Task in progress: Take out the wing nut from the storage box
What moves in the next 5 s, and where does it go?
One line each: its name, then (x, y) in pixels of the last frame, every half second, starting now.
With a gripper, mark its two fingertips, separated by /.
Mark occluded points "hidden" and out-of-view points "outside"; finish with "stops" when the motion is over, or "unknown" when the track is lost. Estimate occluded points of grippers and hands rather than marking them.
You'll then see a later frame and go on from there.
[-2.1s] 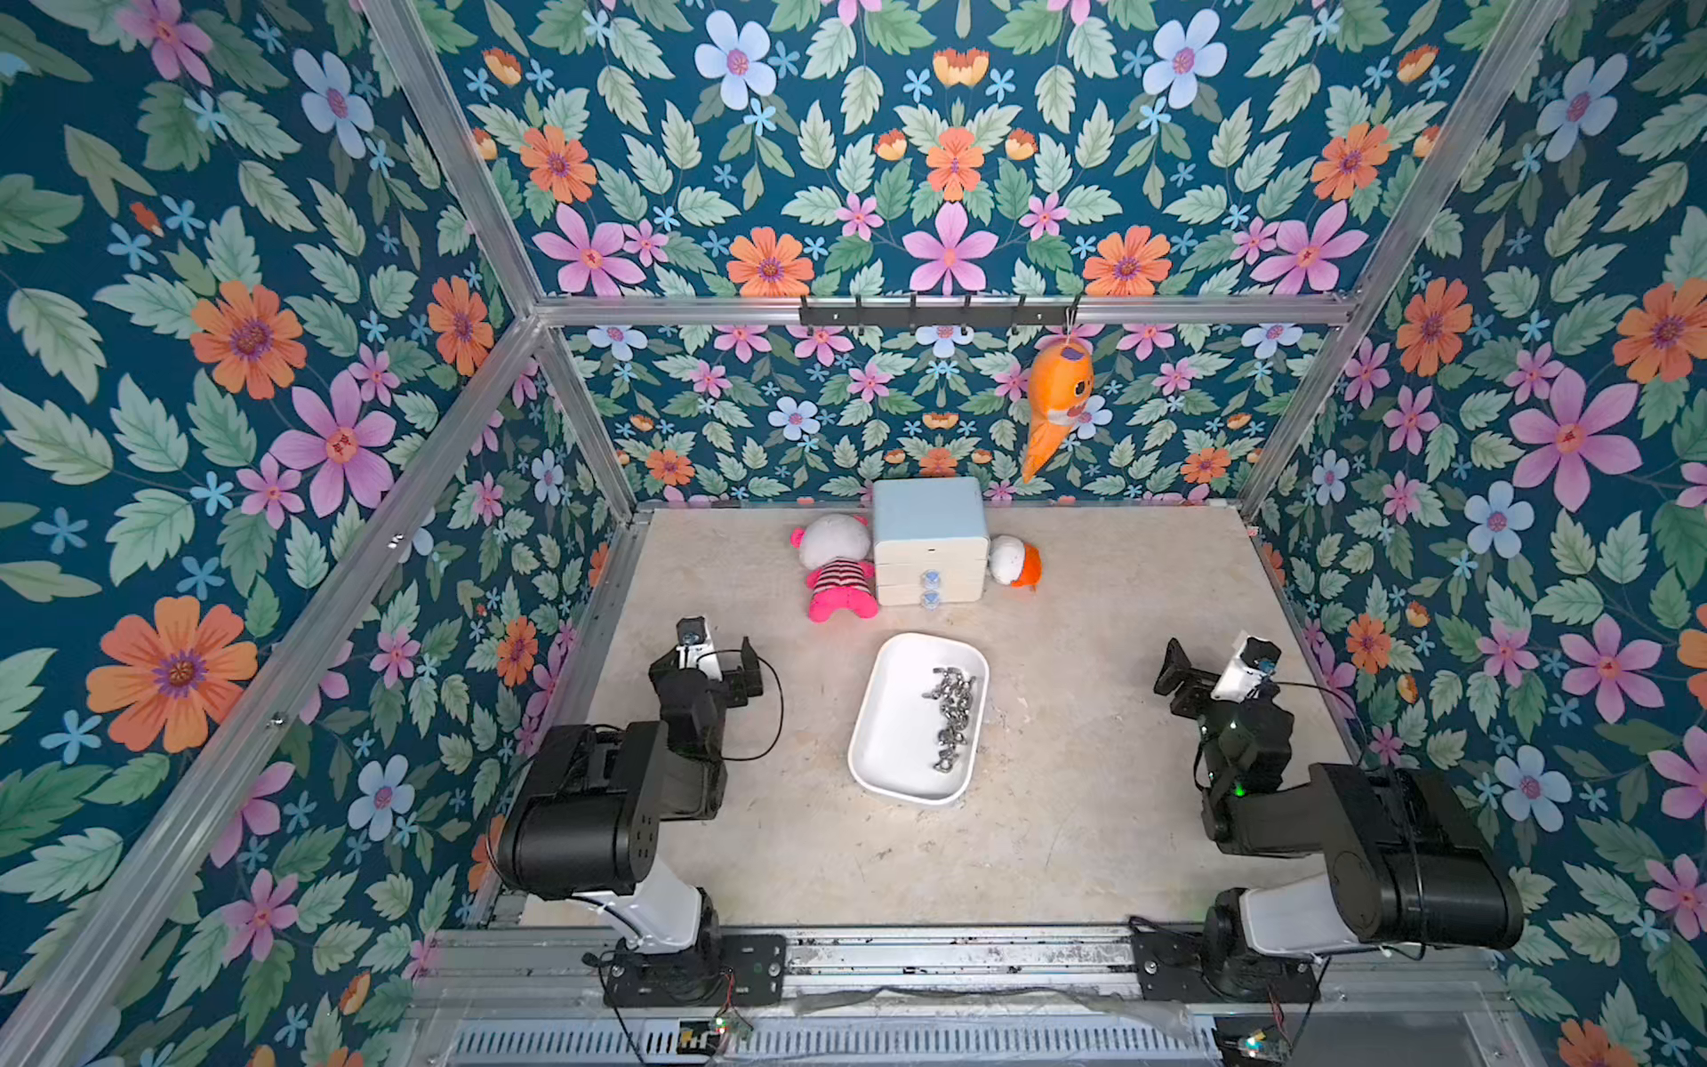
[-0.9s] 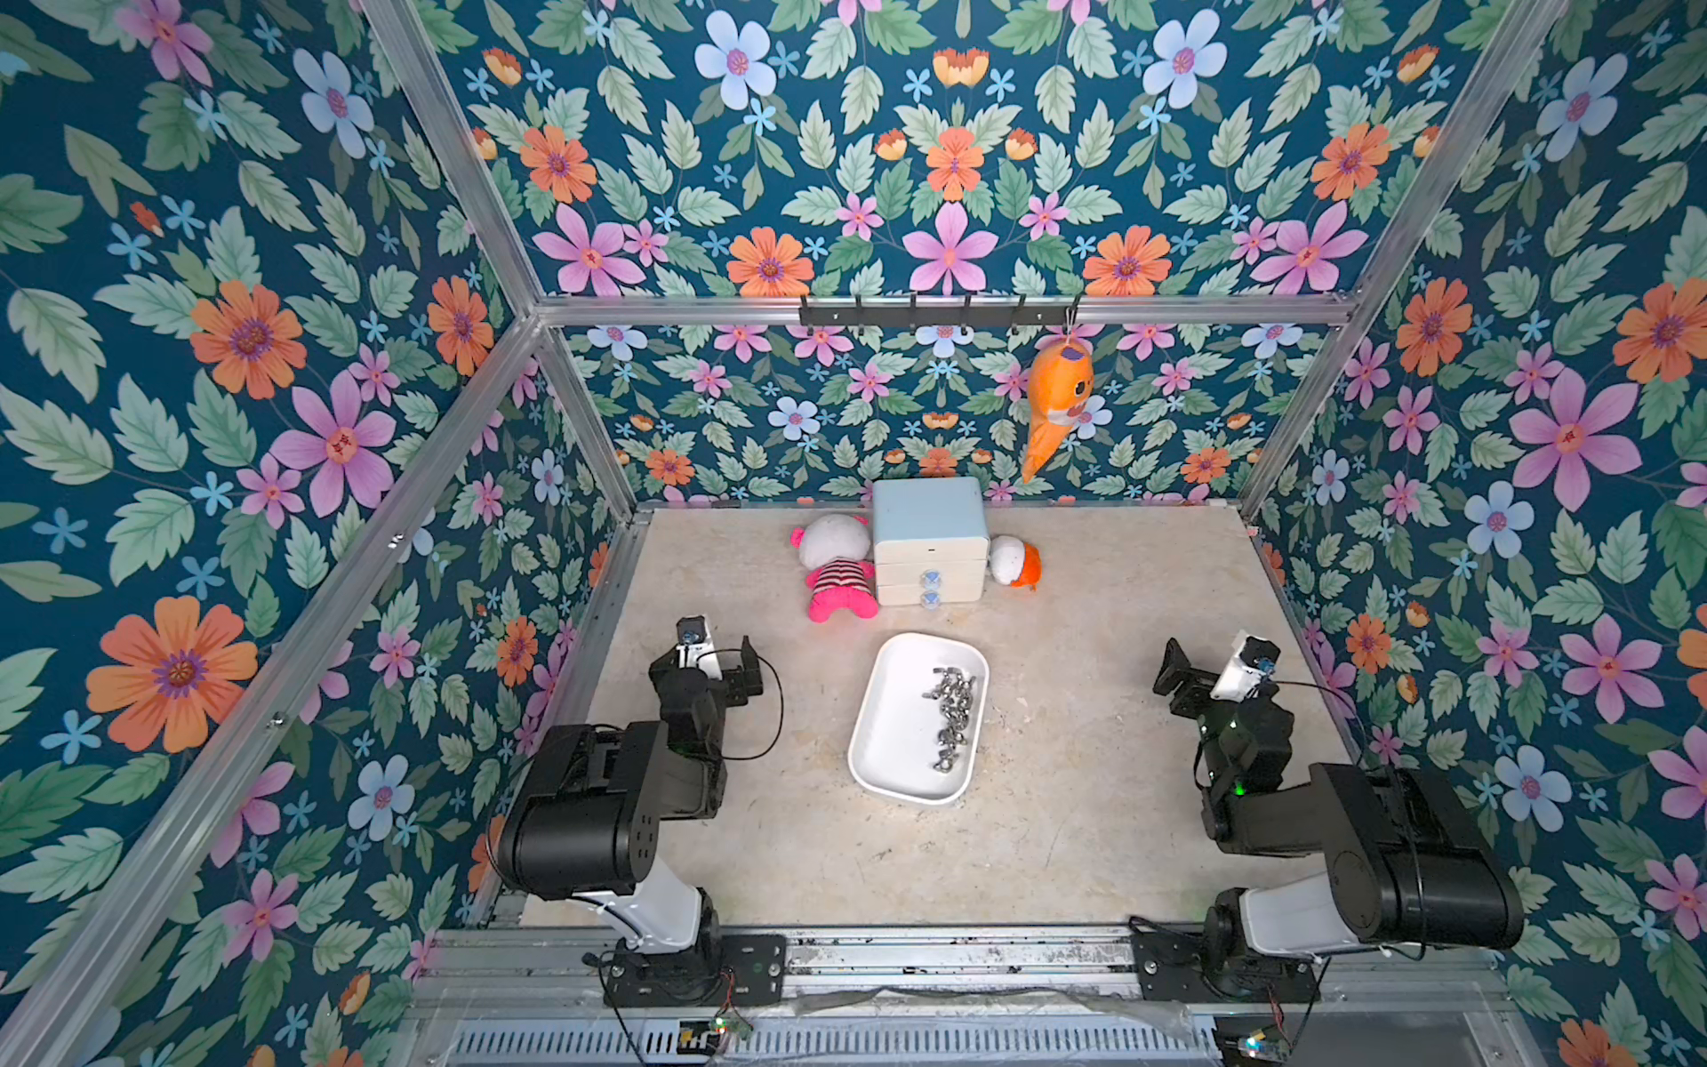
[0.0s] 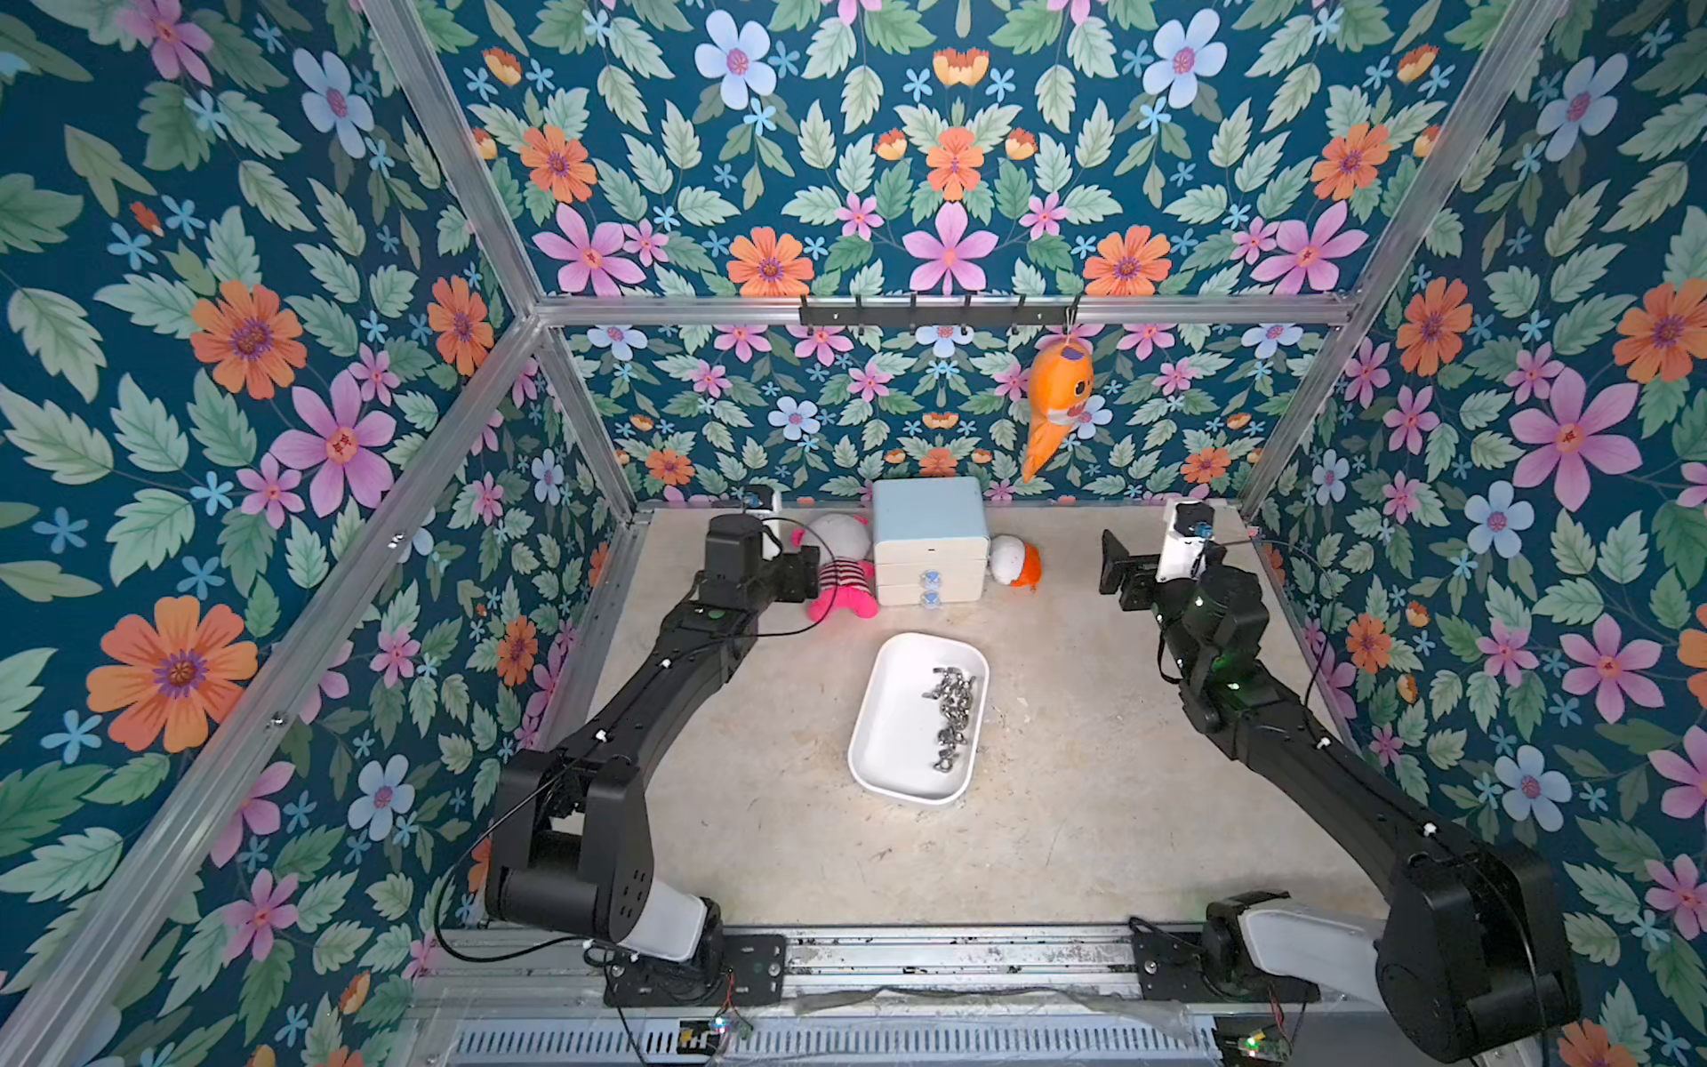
left gripper: (757, 552)/(814, 547) (888, 659)/(923, 659) (913, 683)/(944, 683) (934, 701)/(960, 702) (935, 700)/(959, 702) (936, 699)/(957, 702) (937, 699)/(954, 702) (949, 698)/(957, 701) (986, 694)/(994, 696) (1011, 704)/(1019, 707) (1016, 726)/(1024, 729)
right gripper: (1107, 531)/(1187, 544) (1024, 611)/(1062, 614) (1046, 627)/(1082, 634) (1064, 640)/(1099, 651) (1066, 642)/(1101, 652) (1067, 643)/(1102, 654) (1070, 643)/(1104, 654) (1076, 642)/(1111, 654) (1109, 638)/(1143, 654) (1126, 637)/(1161, 656) (1123, 639)/(1158, 658)

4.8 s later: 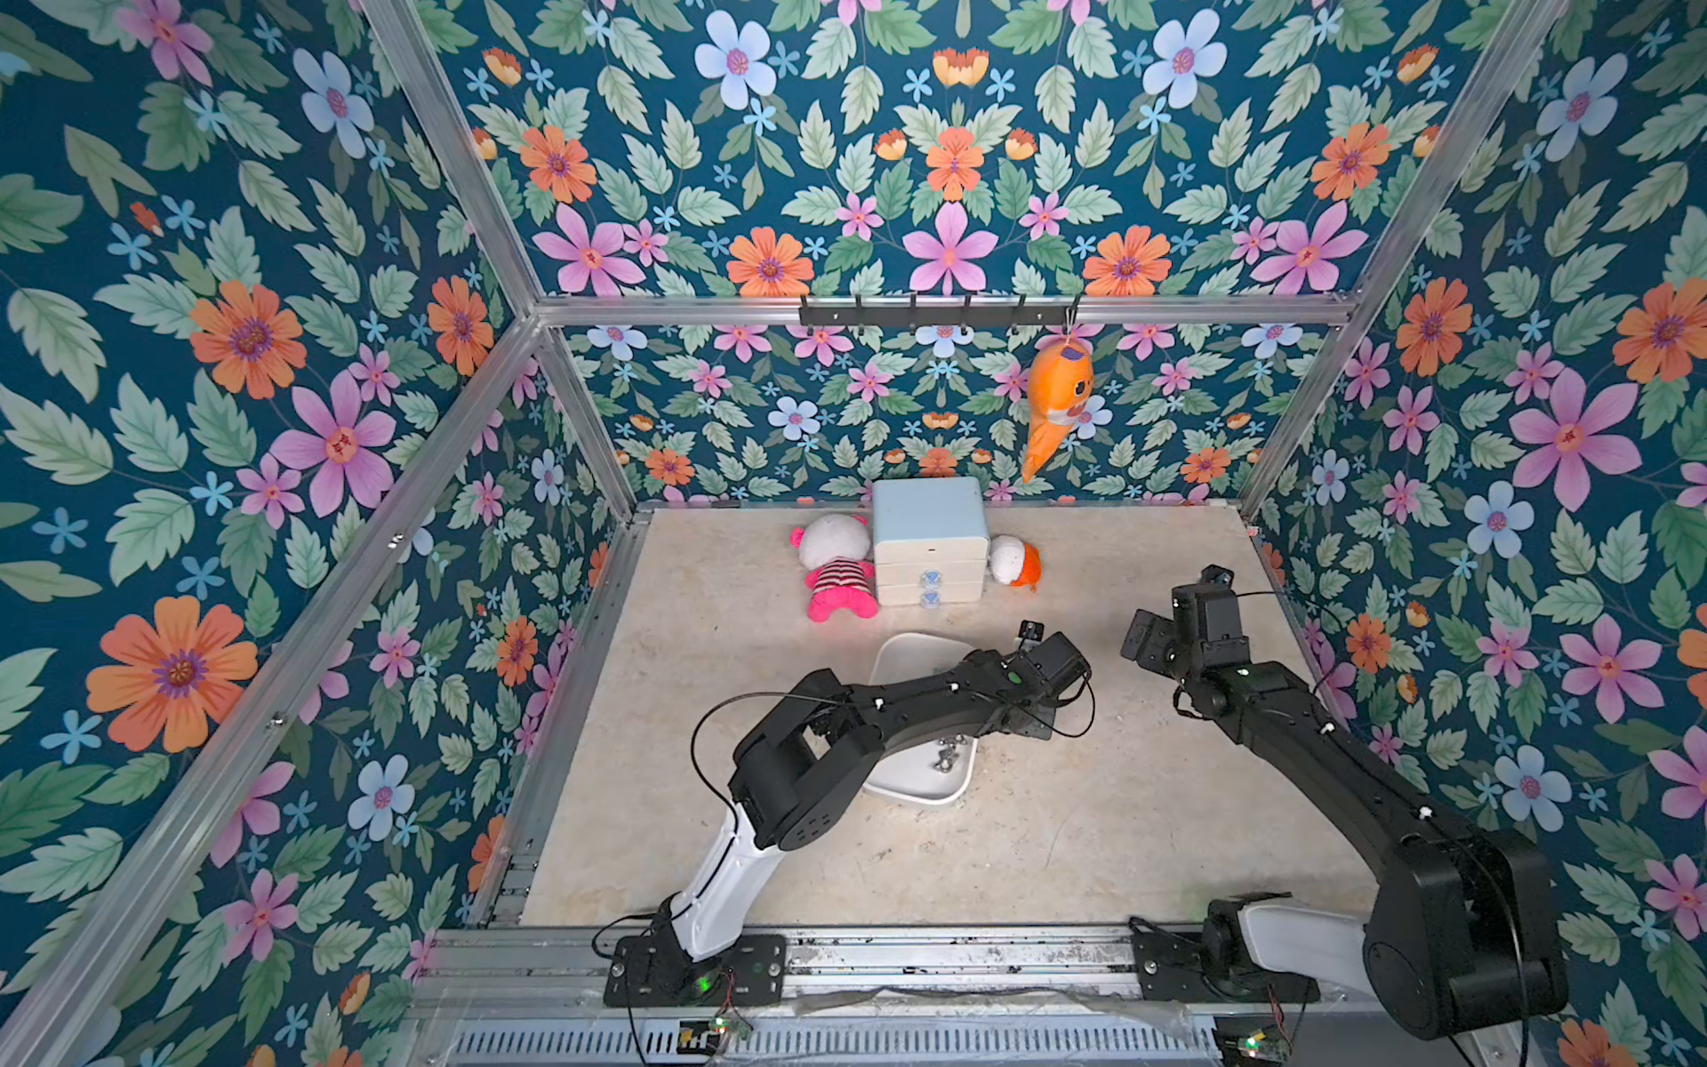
left gripper: (1016, 726)/(1024, 728) (1016, 728)/(1024, 730) (1018, 720)/(1026, 722) (1017, 722)/(1029, 727) (1014, 719)/(1029, 724) (1011, 700)/(1028, 706) (943, 686)/(962, 691) (931, 688)/(949, 694) stops
right gripper: (1123, 640)/(1158, 659) (1123, 638)/(1158, 657) (1123, 638)/(1158, 656) (1123, 640)/(1158, 658) (1123, 640)/(1158, 659) (1116, 640)/(1150, 658) (1091, 635)/(1125, 651) stops

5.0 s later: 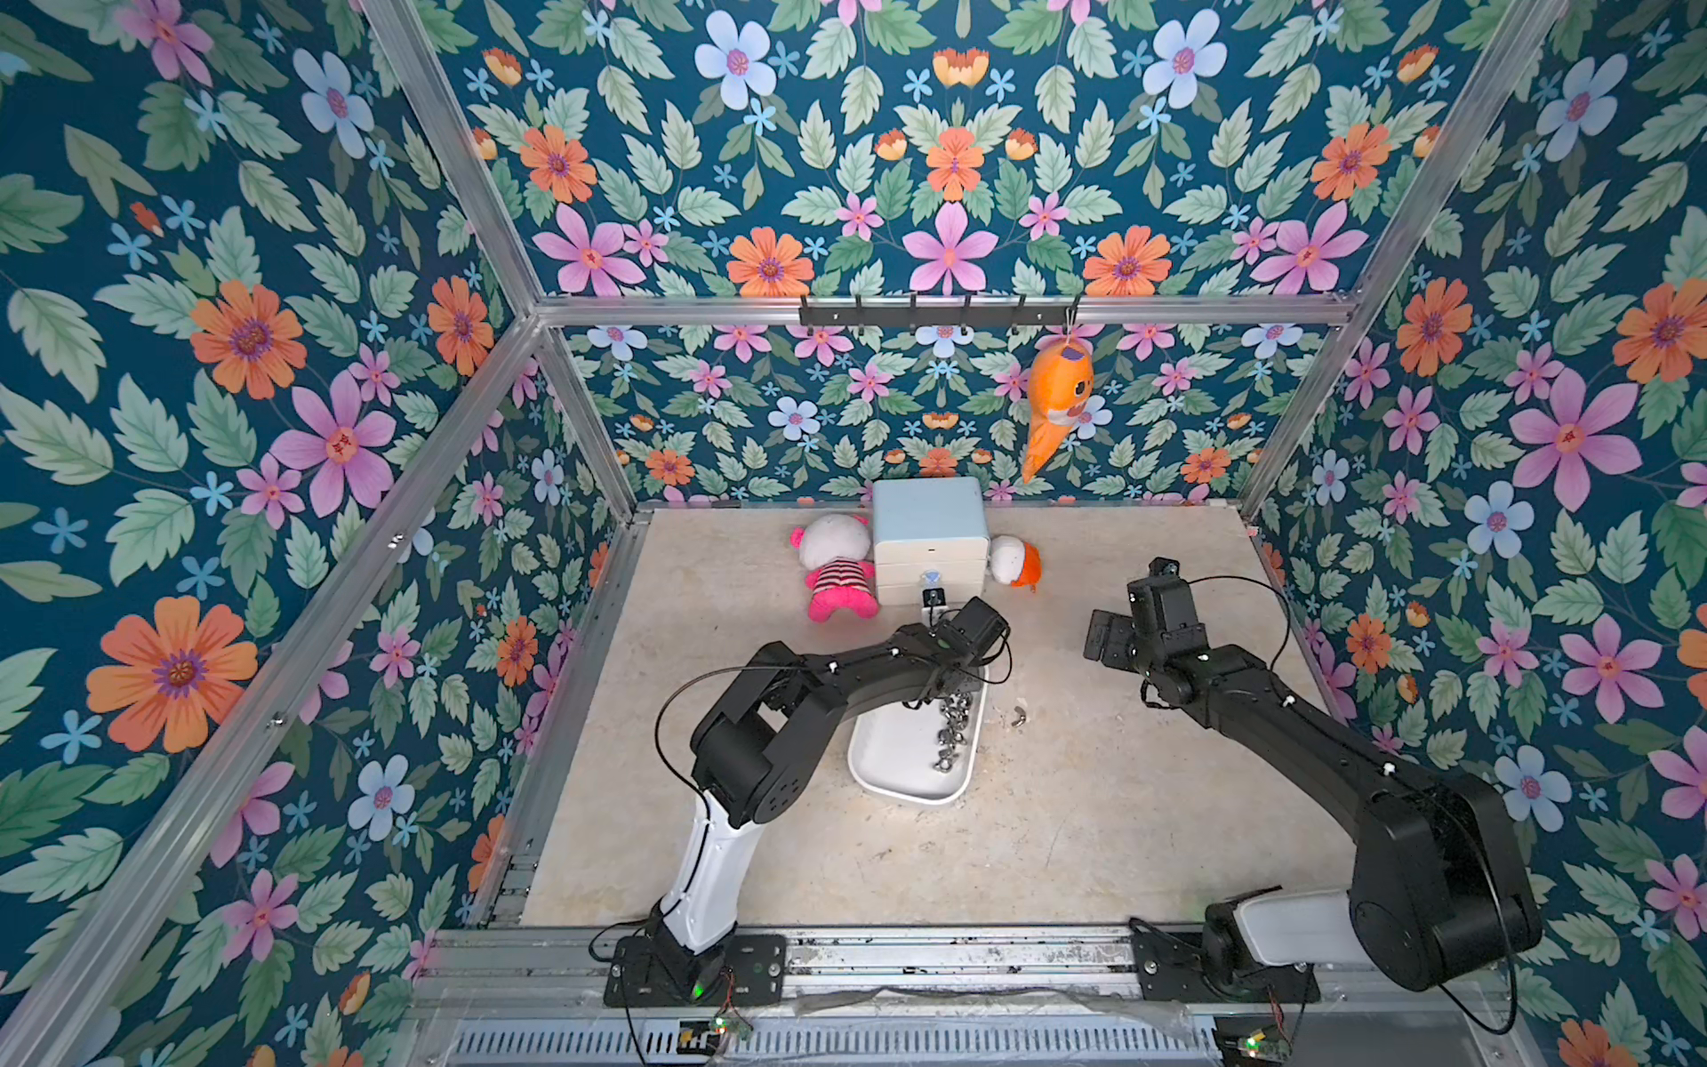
left gripper: (926, 688)/(944, 694) (926, 692)/(943, 697) (927, 695)/(942, 701) (928, 699)/(941, 704) (931, 699)/(939, 702) (933, 698)/(941, 701) (959, 689)/(967, 691) (988, 693)/(996, 695) (1011, 697)/(1020, 700) stops

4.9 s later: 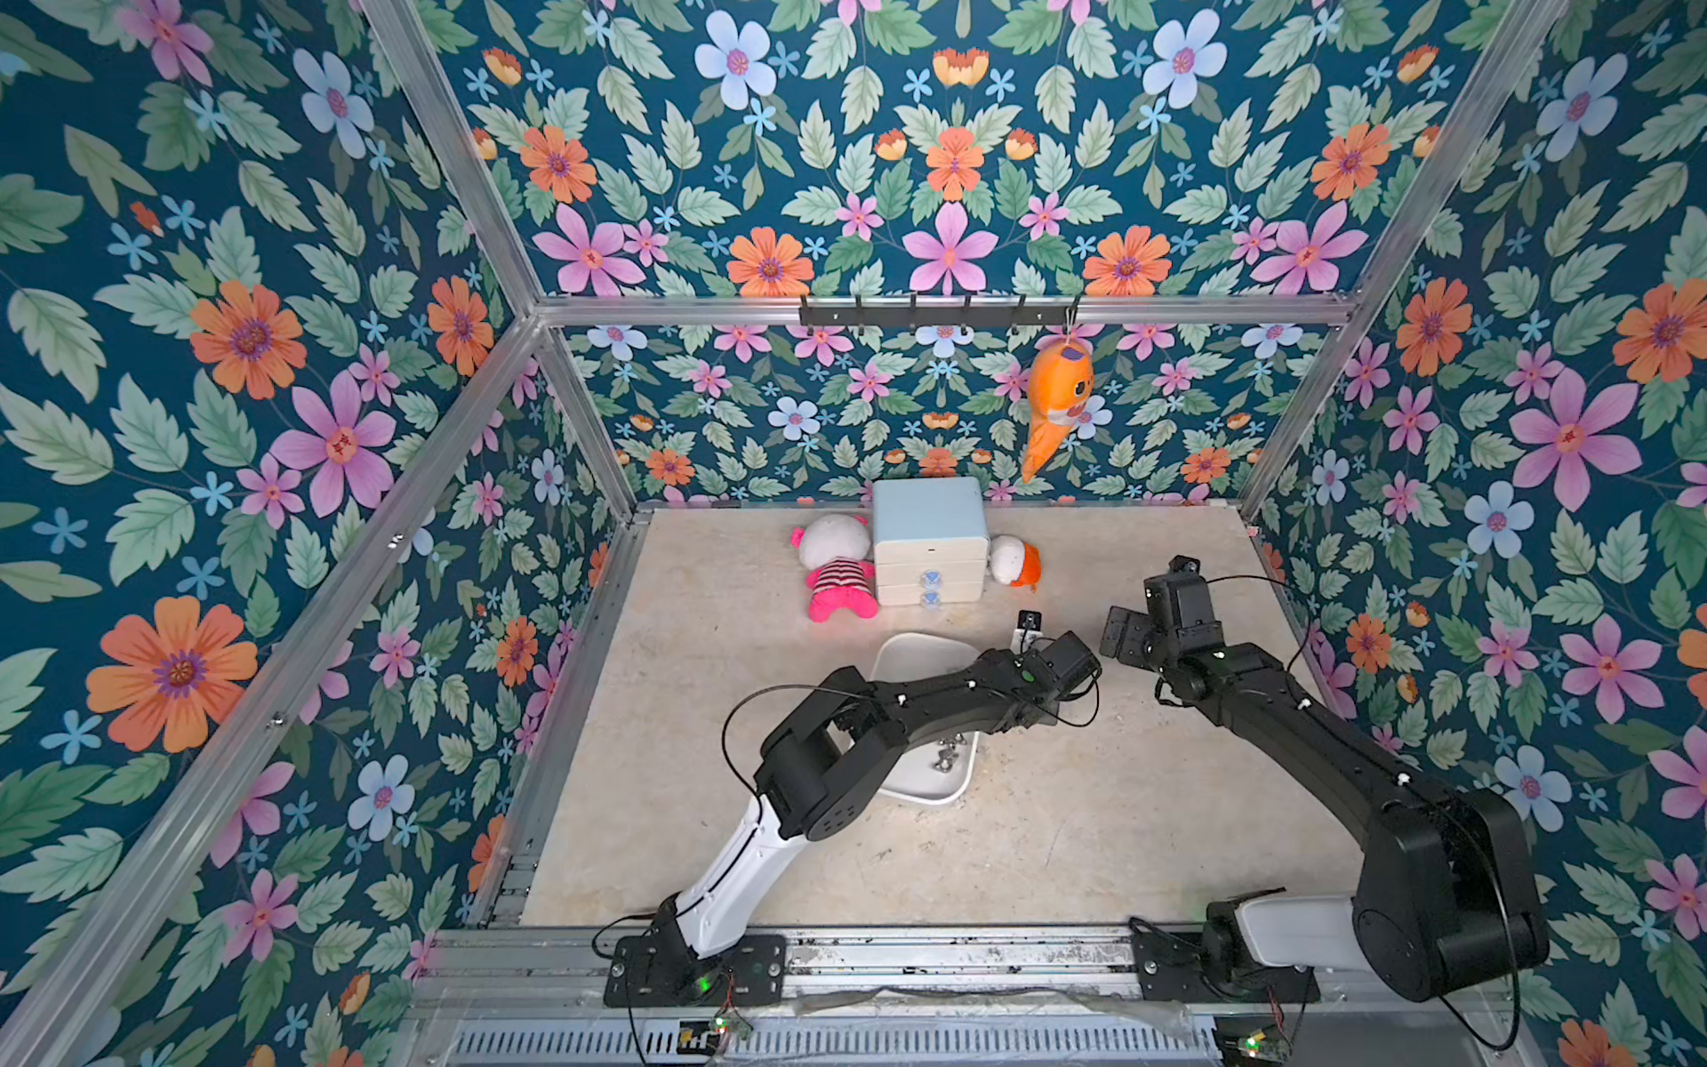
left gripper: (1016, 704)/(1024, 707) (1012, 704)/(1026, 709) (1015, 696)/(1031, 702) (997, 694)/(1013, 699) (960, 703)/(976, 708) (943, 711)/(959, 716) (942, 712)/(957, 718) (942, 712)/(955, 718) (944, 712)/(953, 715) (944, 708)/(952, 710) (976, 696)/(984, 699)

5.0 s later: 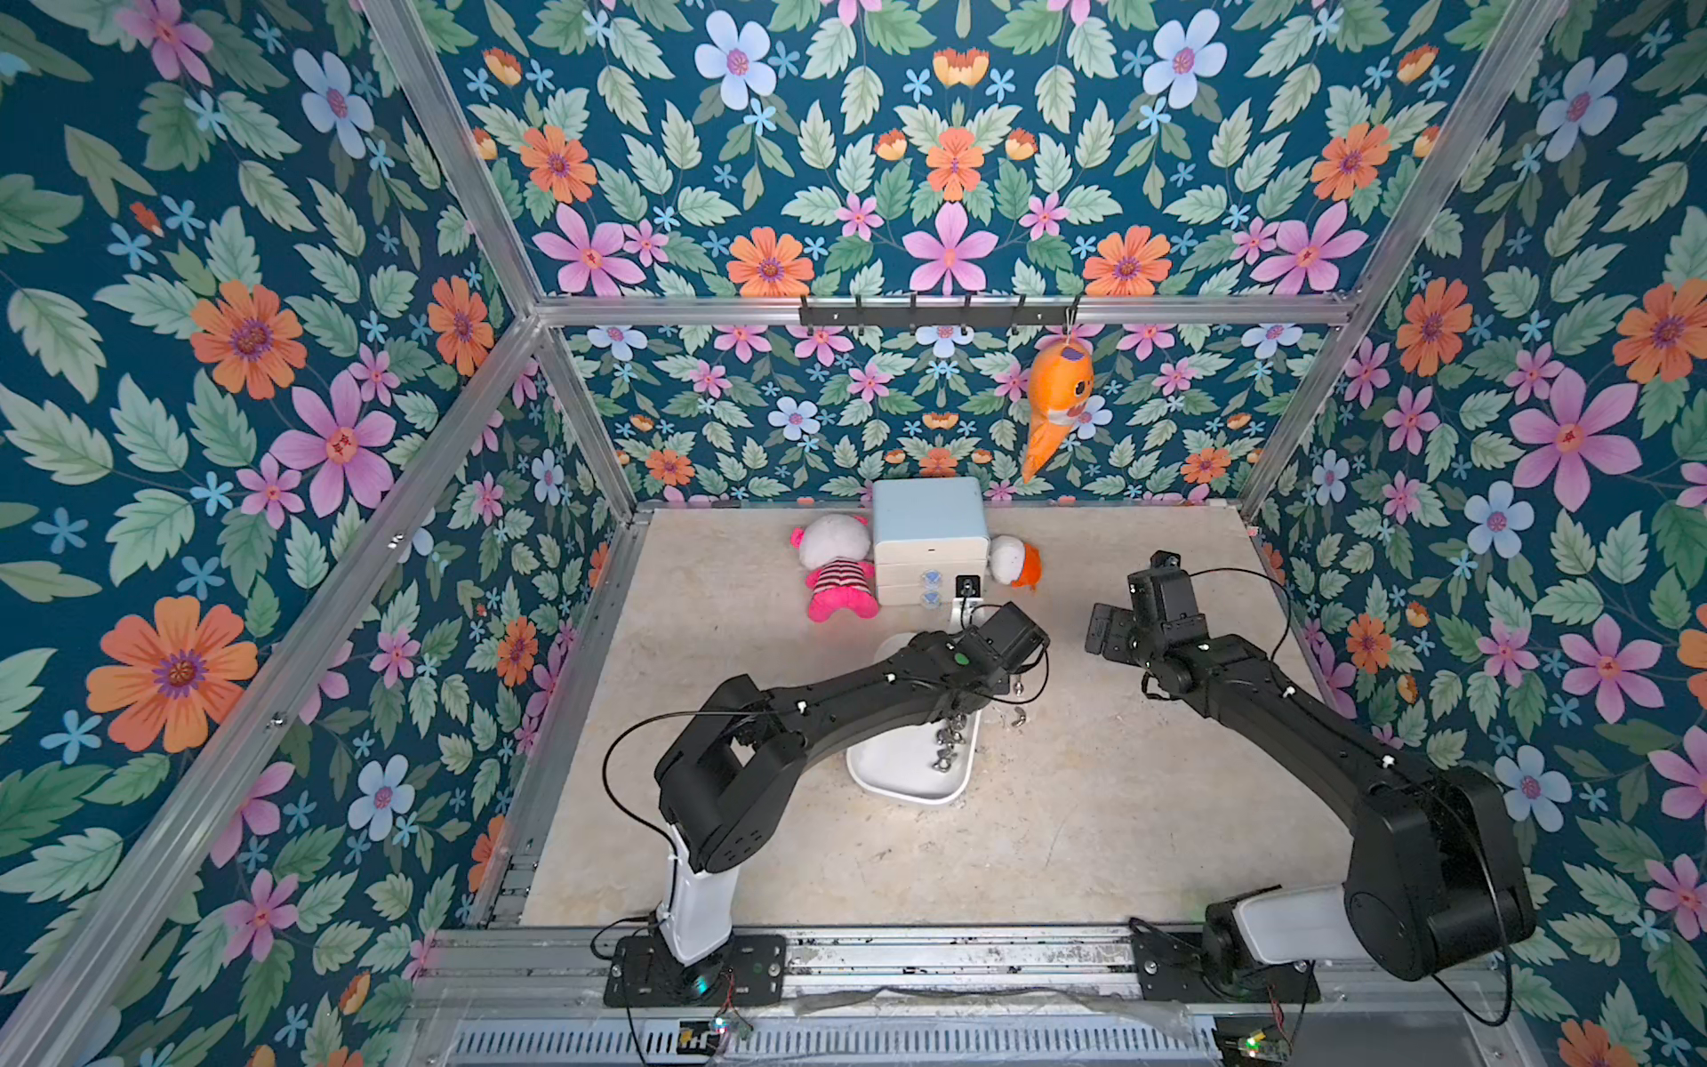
left gripper: (974, 696)/(982, 699) (1008, 699)/(1016, 702) (1011, 712)/(1019, 715) (1006, 718)/(1014, 720) (1002, 723)/(1010, 726) (1000, 721)/(1008, 723) (1003, 719)/(1011, 722) (1001, 721)/(1012, 725) (995, 723)/(1011, 728) (1003, 710)/(1019, 715) (947, 701)/(963, 706)

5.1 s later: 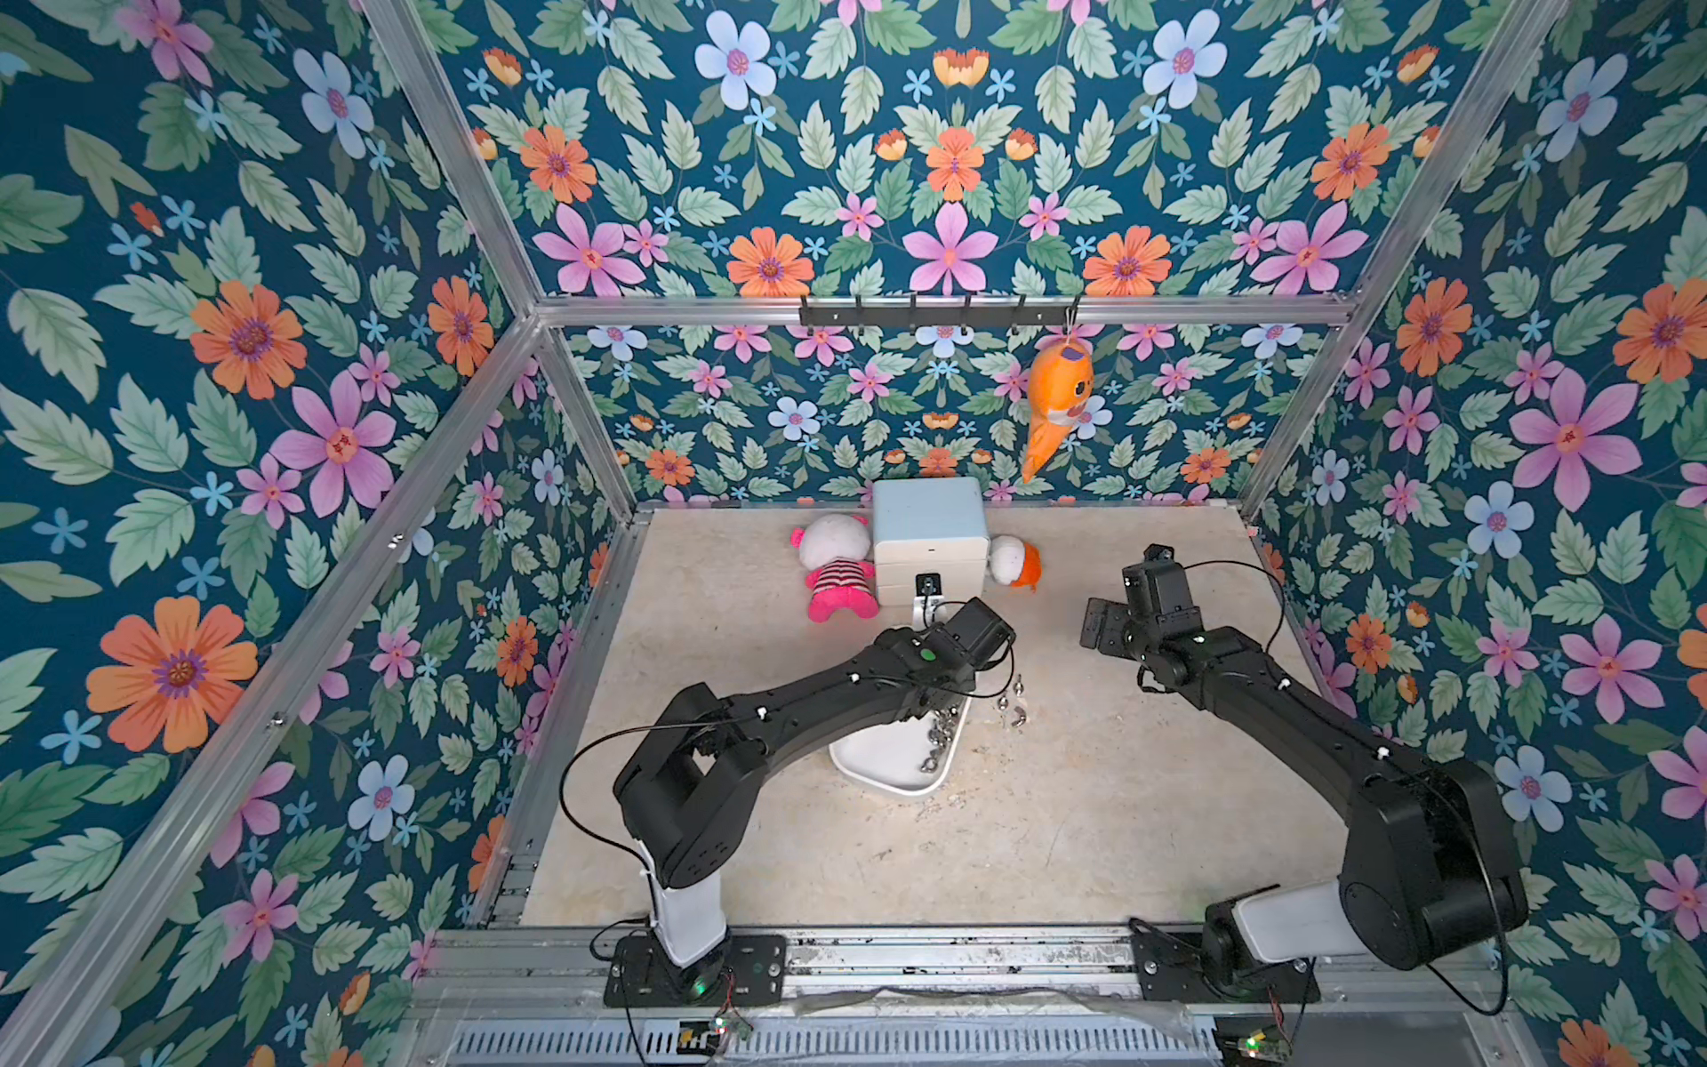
left gripper: (936, 699)/(952, 704) (928, 707)/(944, 712) (928, 712)/(944, 718) (928, 715)/(944, 720) (931, 715)/(942, 720) (931, 715)/(939, 718) (952, 700)/(960, 702) (984, 713)/(992, 715) (1000, 738)/(1008, 741) (999, 749)/(1007, 751) (998, 752)/(1006, 755)

